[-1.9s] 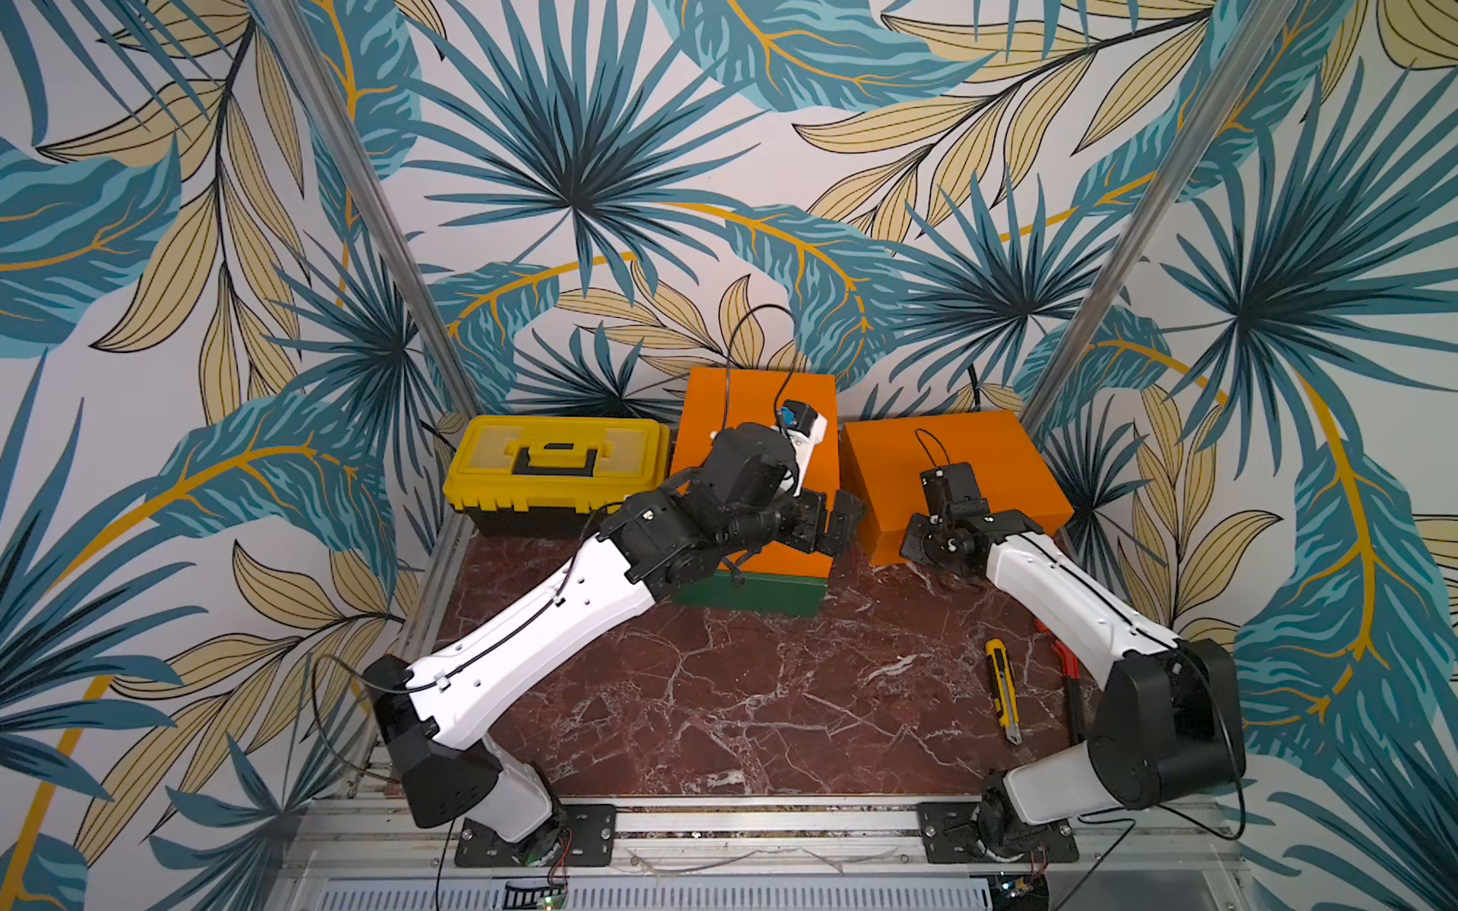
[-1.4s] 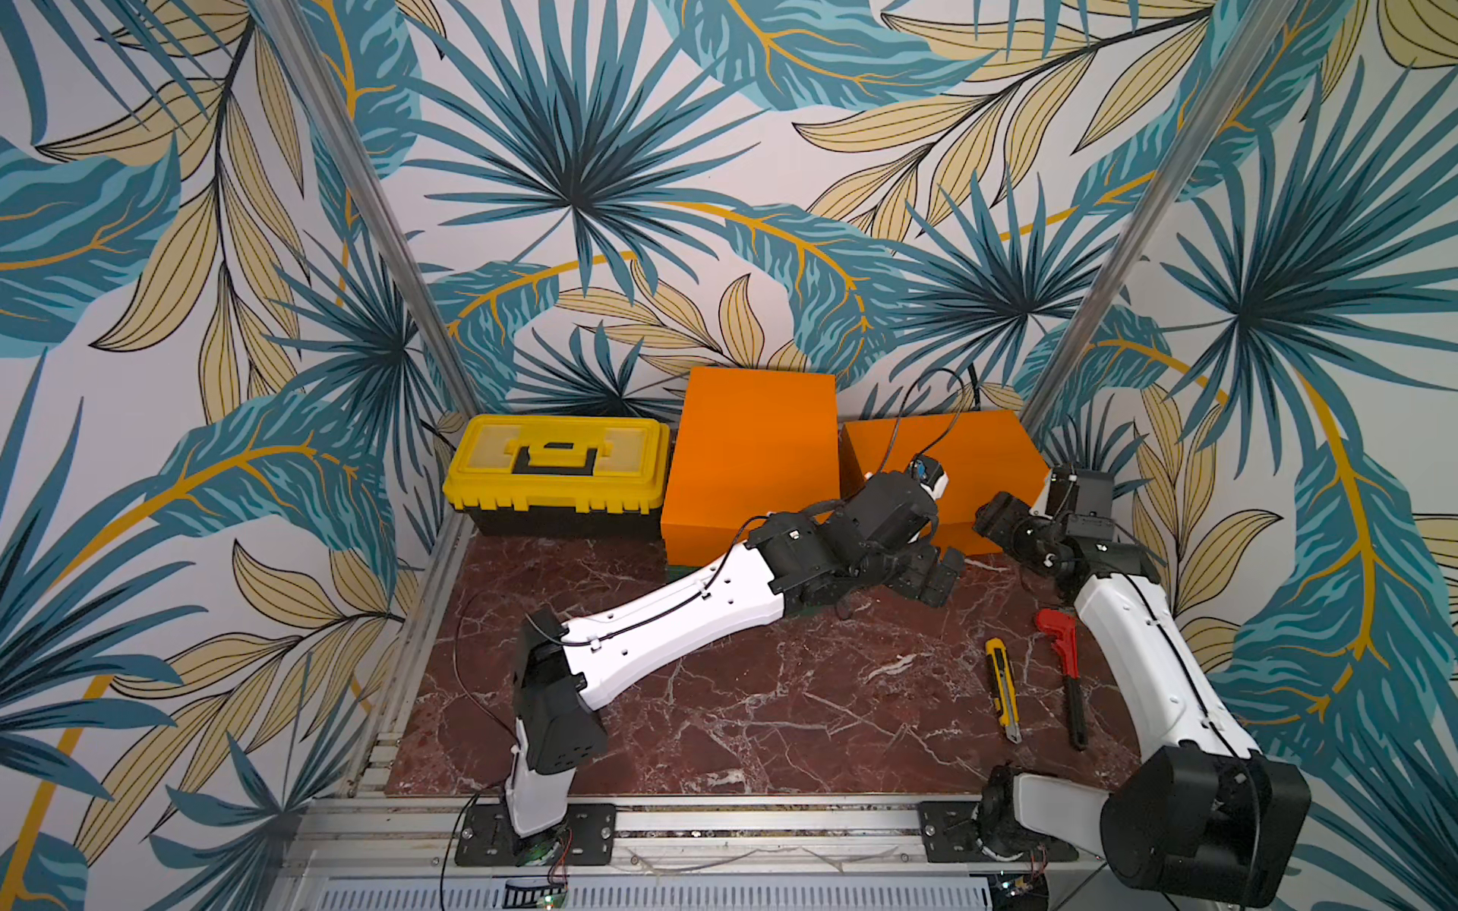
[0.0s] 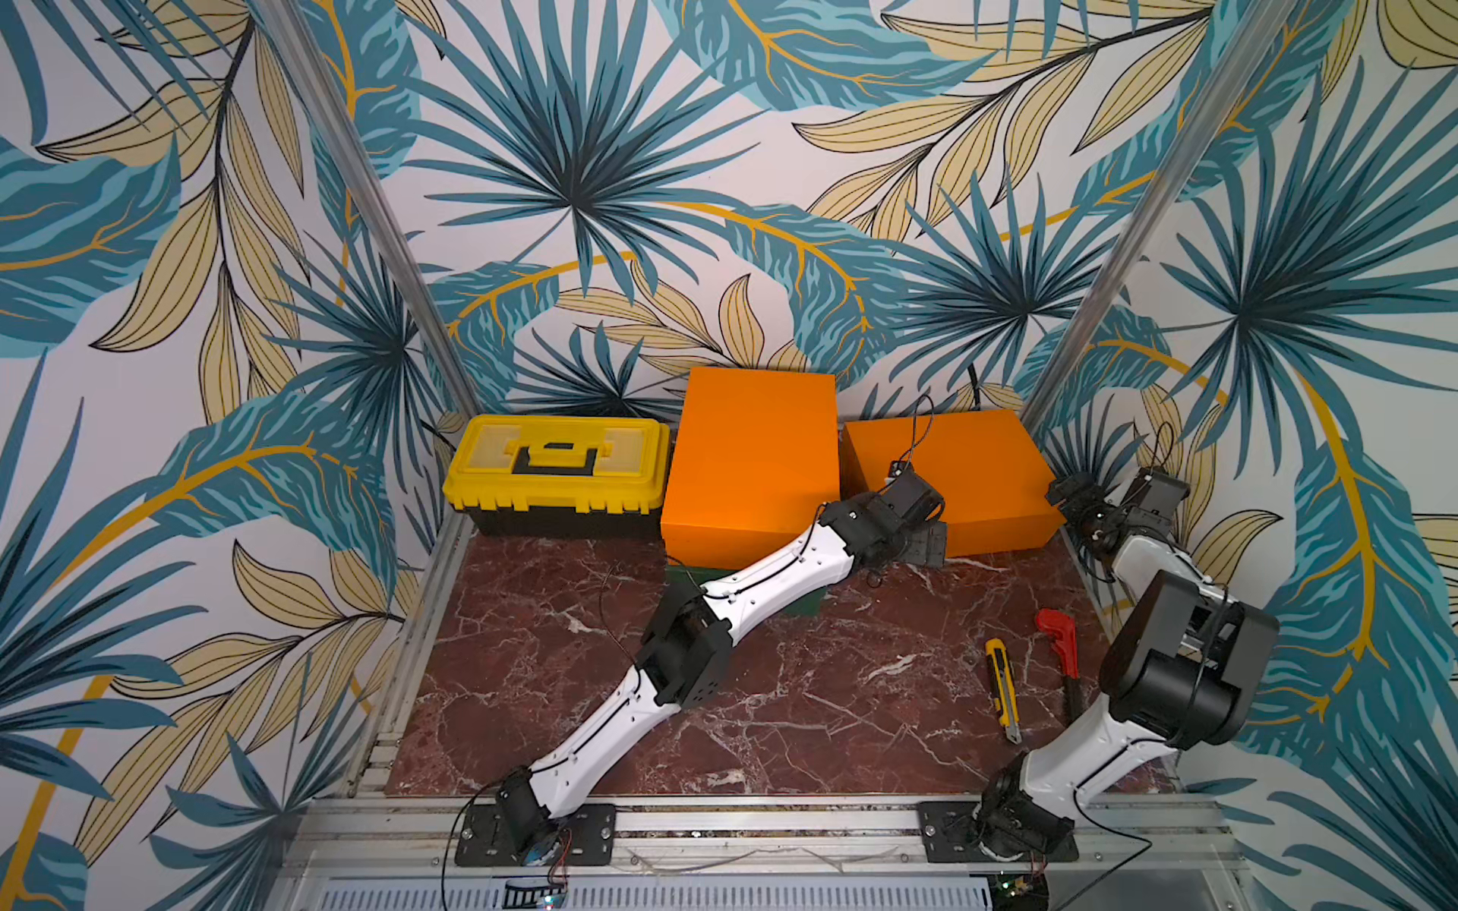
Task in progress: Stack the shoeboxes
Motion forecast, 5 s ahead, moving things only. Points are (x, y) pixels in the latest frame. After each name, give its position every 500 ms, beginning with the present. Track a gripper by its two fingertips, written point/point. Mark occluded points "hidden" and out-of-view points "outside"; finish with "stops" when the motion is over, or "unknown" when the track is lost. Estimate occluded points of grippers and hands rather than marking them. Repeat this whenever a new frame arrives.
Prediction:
robot's left gripper: (880, 534)/(937, 541) (868, 537)/(925, 541) (865, 530)/(921, 532) (864, 519)/(920, 515) (874, 523)/(929, 516) (909, 559)/(967, 559) (911, 505)/(950, 508) (923, 483)/(939, 483) (931, 514)/(945, 514) (988, 574)/(1003, 576) (972, 527)/(988, 529)
robot's right gripper: (1059, 482)/(1091, 518) (1044, 490)/(1069, 523) (1043, 490)/(1069, 526) (1040, 480)/(1061, 510) (1027, 509)/(1042, 536) (1035, 512)/(1053, 548) (1041, 517)/(1057, 553) (1067, 529)/(1068, 531) (1036, 497)/(1038, 499) (1020, 504)/(1022, 507) (985, 473)/(986, 473)

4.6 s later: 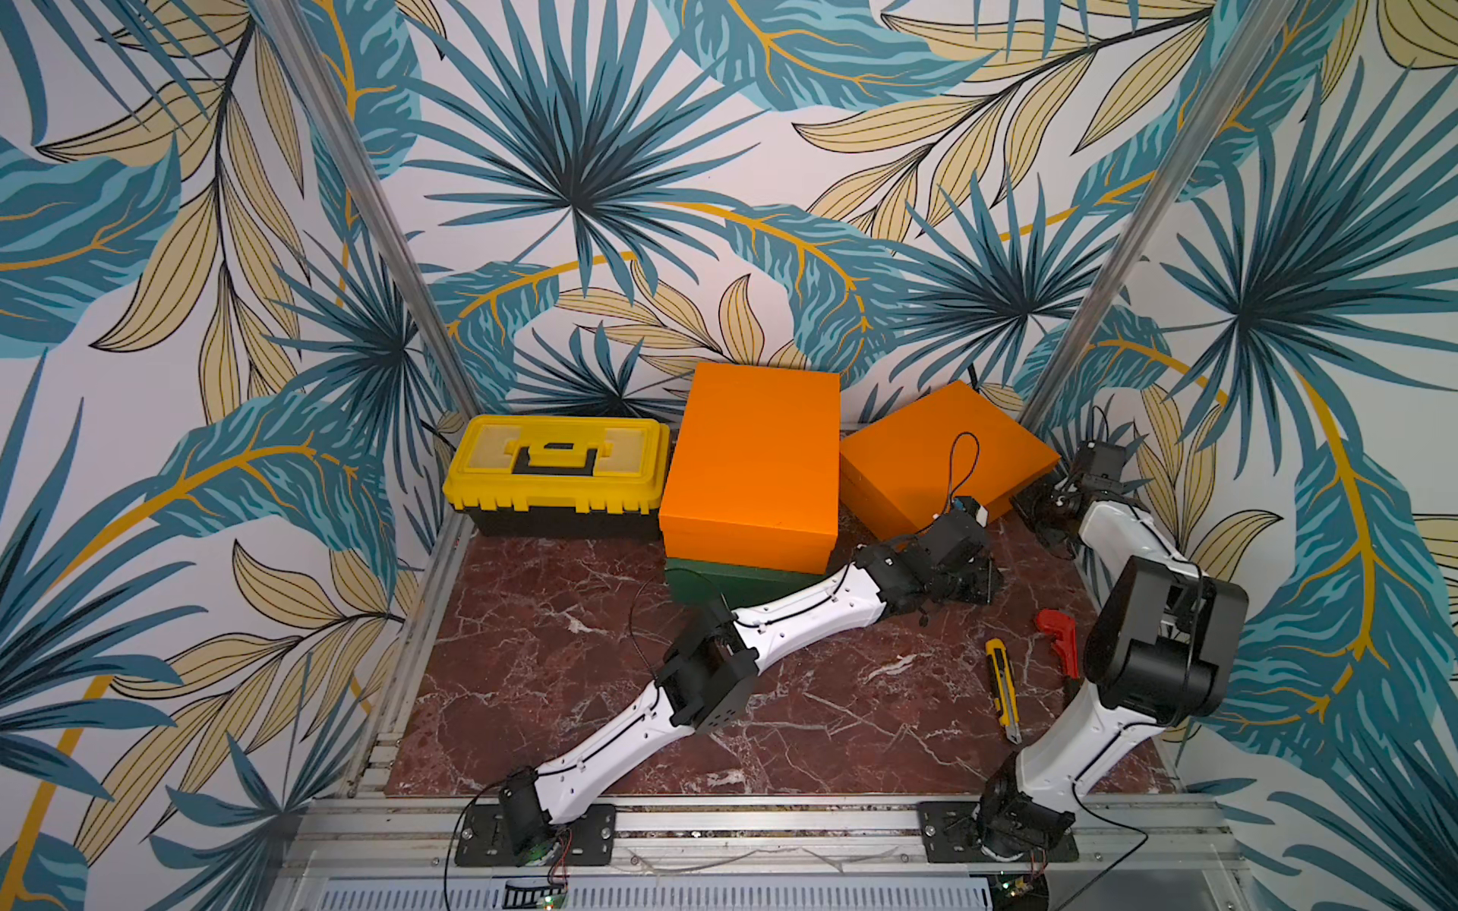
orange shoebox: (945, 471) (945, 472) (945, 473) (945, 474) (945, 474) (945, 474) (946, 474) (953, 482) (965, 498) (972, 507) (973, 508)
robot's left gripper: (986, 575)/(1000, 576) (962, 507)/(980, 510) (848, 486)/(907, 490) (846, 488)/(907, 491) (853, 486)/(914, 491) (813, 480)/(873, 482) (784, 469)/(844, 468) (773, 482)/(833, 480) (779, 497)/(841, 497) (829, 498)/(897, 505) (904, 507)/(971, 523)
robot's right gripper: (1022, 502)/(1024, 504) (967, 474)/(967, 474) (915, 486)/(916, 487) (979, 553)/(980, 553) (937, 484)/(938, 484) (892, 410)/(893, 410) (853, 421)/(854, 421) (861, 440)/(863, 440) (873, 484)/(874, 484) (906, 496)/(913, 499) (961, 525)/(1006, 550)

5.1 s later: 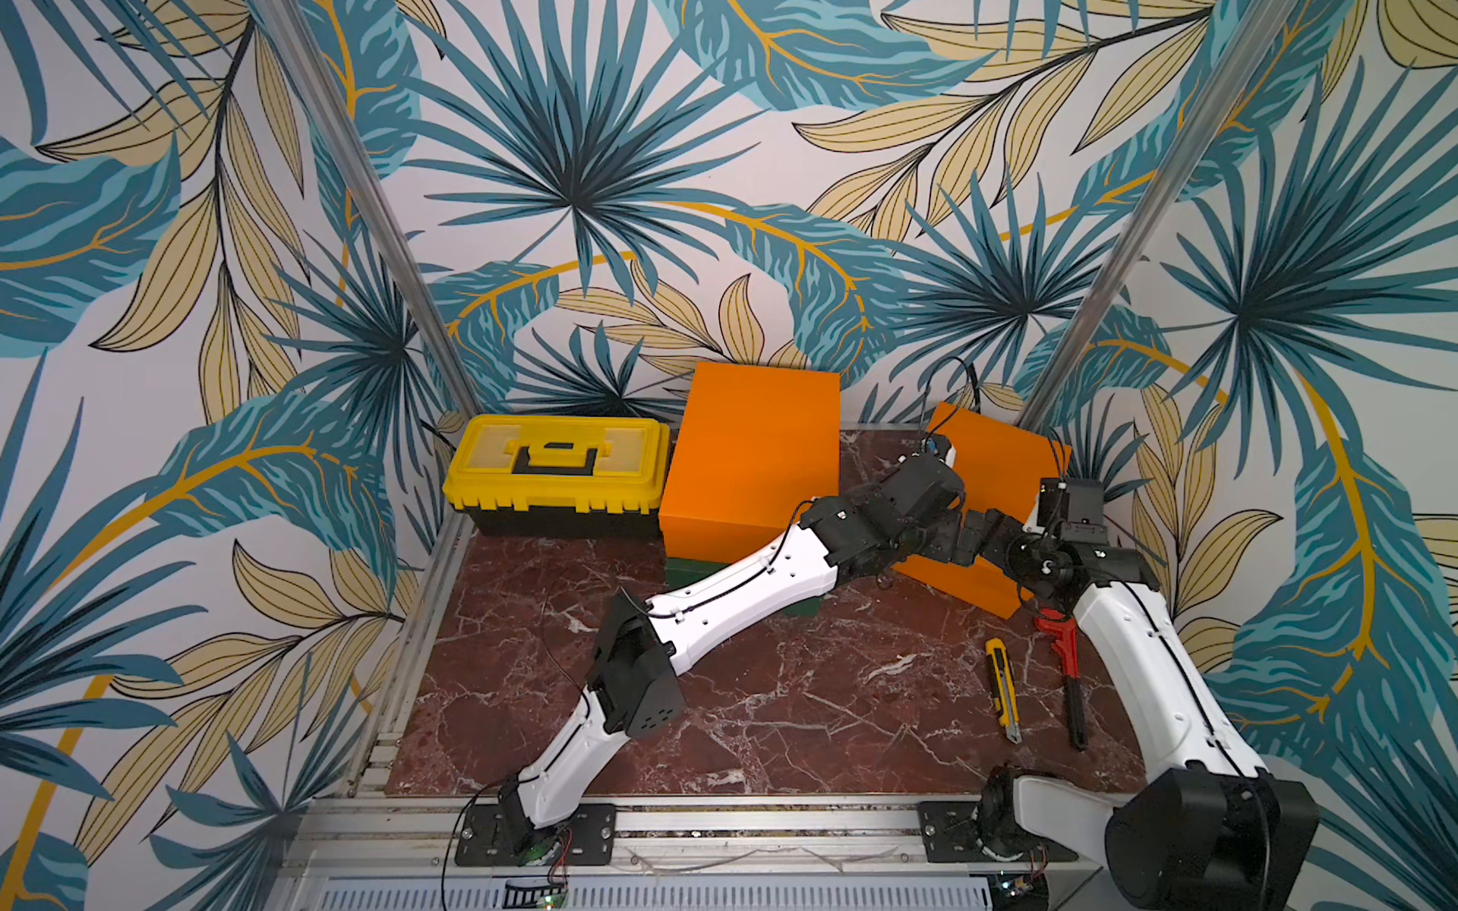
orange shoebox: (973, 508) (973, 508) (973, 508) (973, 508) (973, 508) (967, 512) (957, 522) (940, 531) stops
robot's left gripper: (910, 509)/(975, 527) (885, 518)/(945, 536) (873, 525)/(928, 536) (891, 511)/(946, 519) (888, 517)/(942, 520) (884, 530)/(938, 535) (873, 557)/(928, 562) (857, 573)/(914, 578) (851, 583)/(909, 591) (849, 579)/(908, 588) (853, 554)/(912, 562)
robot's right gripper: (973, 531)/(1019, 560) (1006, 549)/(1051, 586) (1011, 546)/(1048, 587) (1006, 539)/(1038, 579) (1002, 539)/(1031, 580) (1001, 542)/(1029, 581) (995, 557)/(1023, 595) (980, 566)/(1010, 602) stops

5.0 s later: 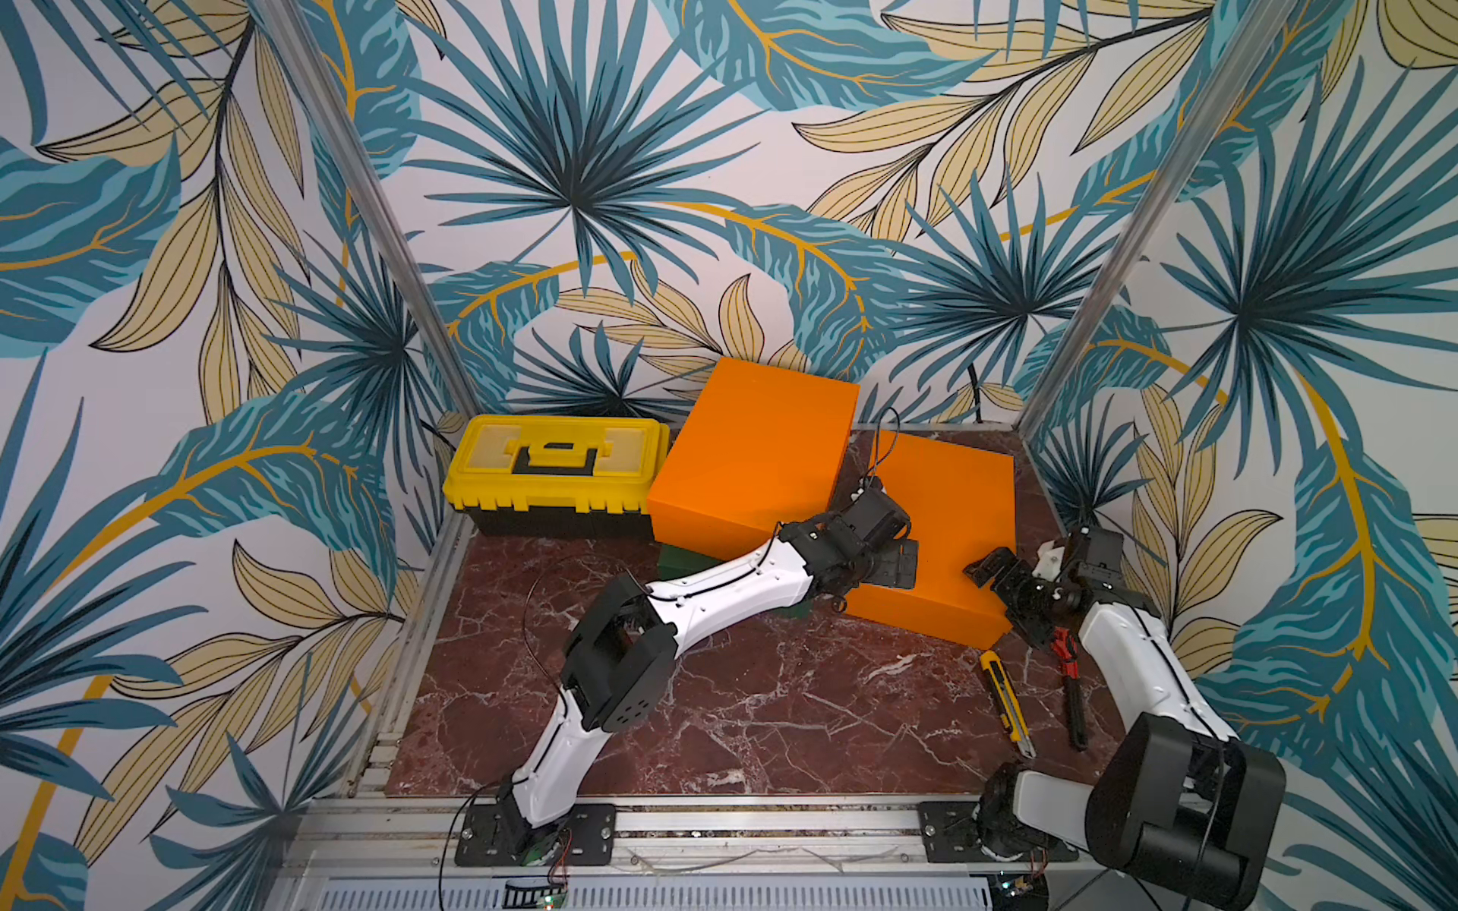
orange shoebox: (932, 535) (932, 535) (932, 535) (935, 533) (940, 529) (952, 519) (966, 499) (966, 462) (962, 422) (887, 398) (780, 408)
robot's left gripper: (853, 554)/(912, 562) (851, 562)/(908, 570) (854, 562)/(912, 567) (858, 546)/(917, 551) (864, 528)/(924, 535) (872, 507)/(933, 515) (878, 482)/(942, 492) (882, 453)/(950, 464) (866, 416)/(939, 428) (794, 395)/(872, 405) (690, 428)/(763, 424)
robot's right gripper: (969, 568)/(1005, 610) (968, 563)/(1002, 604) (971, 565)/(998, 600) (979, 564)/(997, 594) (993, 556)/(1007, 582) (1008, 541)/(1020, 563) (1018, 522)/(1032, 543) (1032, 498)/(1047, 519) (1023, 465)/(1037, 484) (952, 428)/(971, 443) (841, 422)/(862, 432)

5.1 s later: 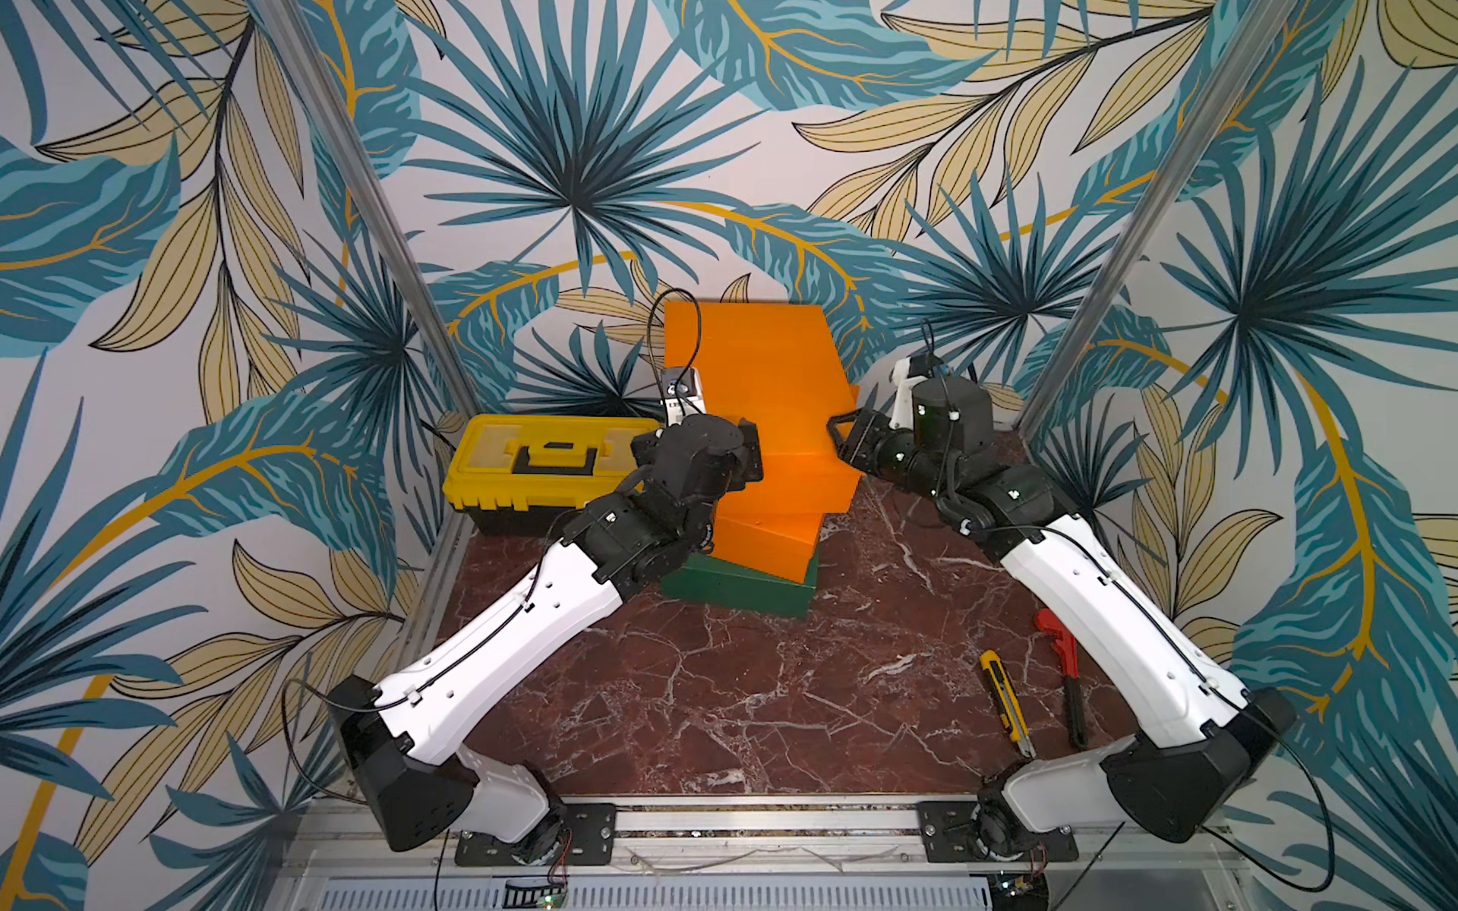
orange shoebox: (759, 410) (755, 418) (751, 427) stops
robot's left gripper: (677, 435)/(749, 429) (666, 454)/(734, 445) (656, 460)/(722, 451) (656, 418)/(725, 413) (669, 382)/(736, 381) (685, 367)/(711, 364) (694, 375)/(716, 372) (671, 365)/(697, 361) (603, 434)/(622, 431) (566, 529)/(592, 518) (593, 568)/(601, 561)
robot's right gripper: (827, 423)/(848, 432) (806, 441)/(840, 452) (795, 461)/(836, 472) (798, 466)/(847, 470) (810, 410)/(842, 413) (809, 374)/(811, 375) (803, 382)/(805, 383) (829, 385)/(832, 385) (880, 454)/(883, 455) (886, 535)/(888, 536) (859, 547)/(861, 548)

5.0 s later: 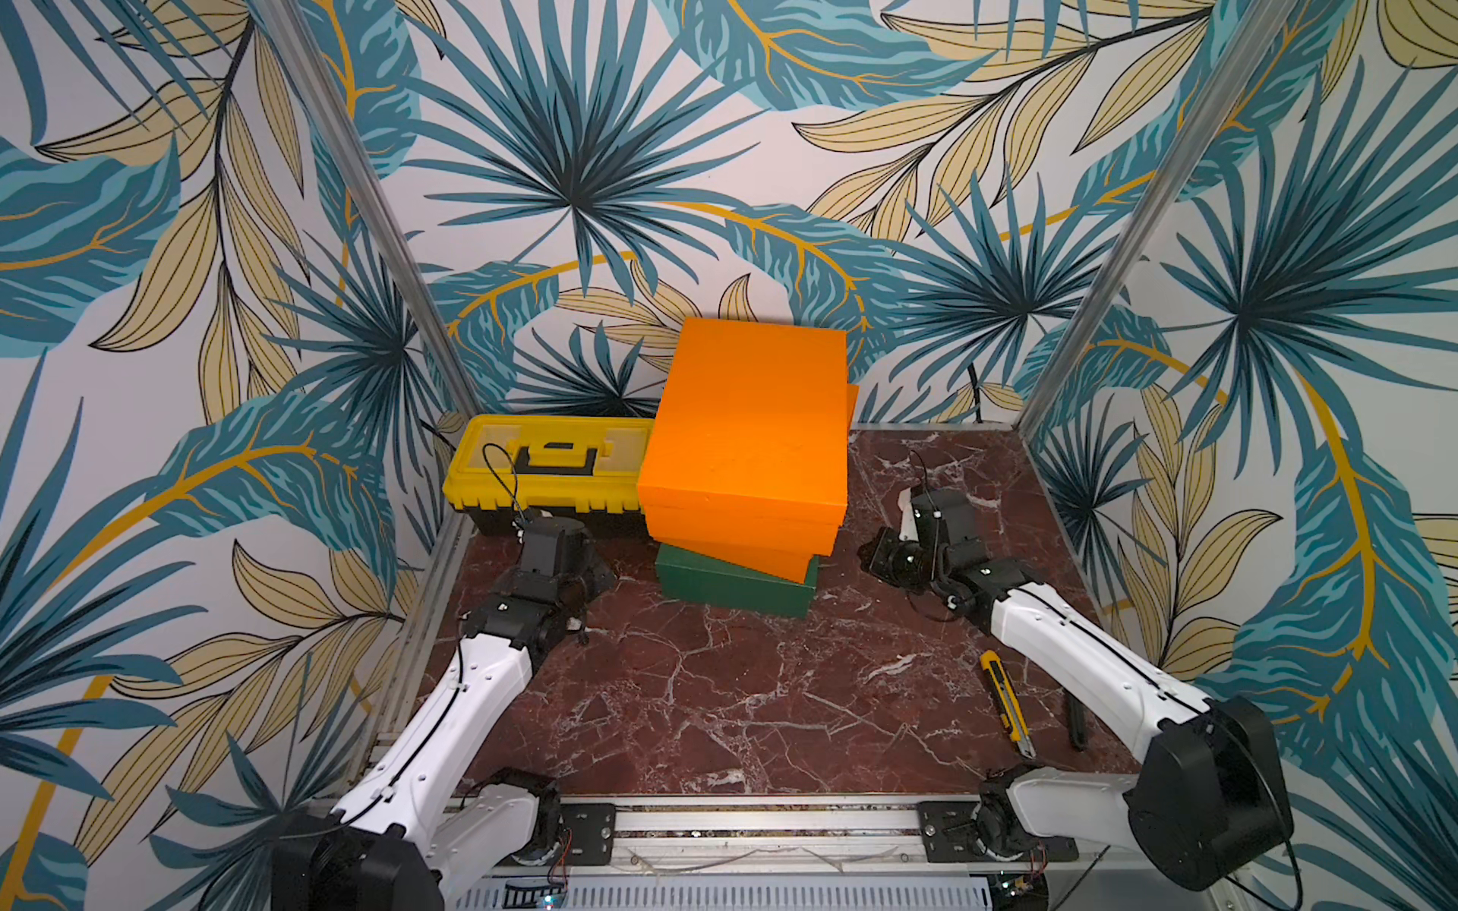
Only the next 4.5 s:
orange shoebox: (747, 437) (747, 437) (747, 437) (765, 433) (791, 437) (820, 451) (841, 462) (841, 462) (848, 464) (856, 466)
orange shoebox: (752, 467) (752, 467) (752, 467) (768, 465) (793, 469) (818, 483) (836, 494) stops
green shoebox: (745, 522) (745, 522) (745, 522) (761, 517) (784, 524) (807, 538) (822, 549) stops
robot's left gripper: (593, 568)/(601, 561) (632, 572)/(633, 569) (647, 572)/(649, 570) (679, 573)/(680, 571) (697, 574)/(699, 572) (724, 588)/(725, 587) (728, 617)/(730, 616) (697, 565)/(701, 561) (721, 524)/(725, 521) (741, 535)/(745, 532)
robot's right gripper: (859, 547)/(861, 548) (835, 556)/(836, 557) (820, 565)/(822, 566) (827, 560)/(828, 562) (847, 575)/(849, 576) (877, 602)/(880, 605) (912, 600)/(914, 603) (945, 549)/(949, 554) (934, 506)/(938, 511) (929, 498)/(933, 503)

